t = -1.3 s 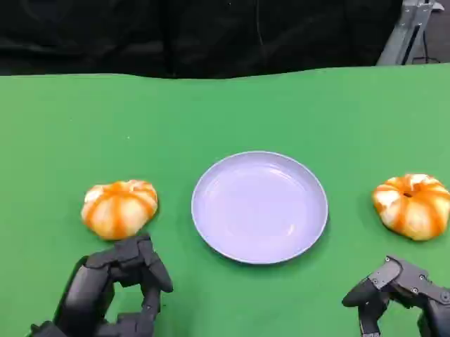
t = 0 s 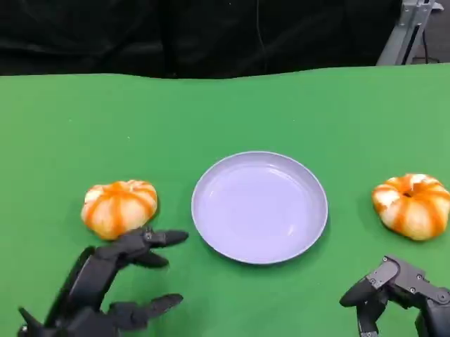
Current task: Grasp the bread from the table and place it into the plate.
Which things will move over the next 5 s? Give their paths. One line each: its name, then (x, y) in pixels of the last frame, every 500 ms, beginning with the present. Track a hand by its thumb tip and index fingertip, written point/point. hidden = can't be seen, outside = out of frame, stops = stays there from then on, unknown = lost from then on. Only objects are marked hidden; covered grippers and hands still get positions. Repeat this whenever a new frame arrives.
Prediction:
orange-striped round bread: (120, 209) (120, 209) (120, 209) (121, 208) (130, 204) (169, 193) (215, 180) (238, 194) (255, 216) stops
left robot hand: (181, 298)/(187, 236) (153, 262)/(167, 185) (137, 243)/(155, 179) (135, 231)/(151, 183) (148, 224)/(161, 191) (186, 213)/(201, 185) (229, 201)/(247, 176) (248, 211)/(276, 169) (262, 227)/(300, 162) (232, 238)/(257, 167) (193, 247)/(210, 196)

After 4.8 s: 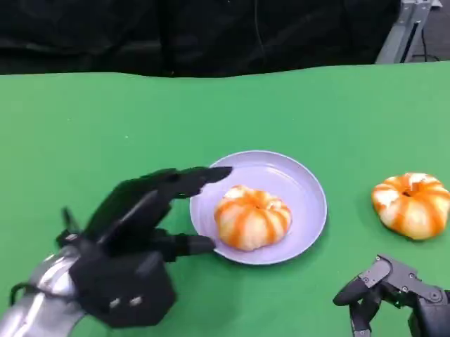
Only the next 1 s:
left robot hand: (214, 244)/(231, 170) (169, 254)/(187, 231) (153, 272)/(180, 278)
right robot hand: (357, 301)/(335, 301) (358, 297)/(336, 298) (358, 286)/(336, 286)

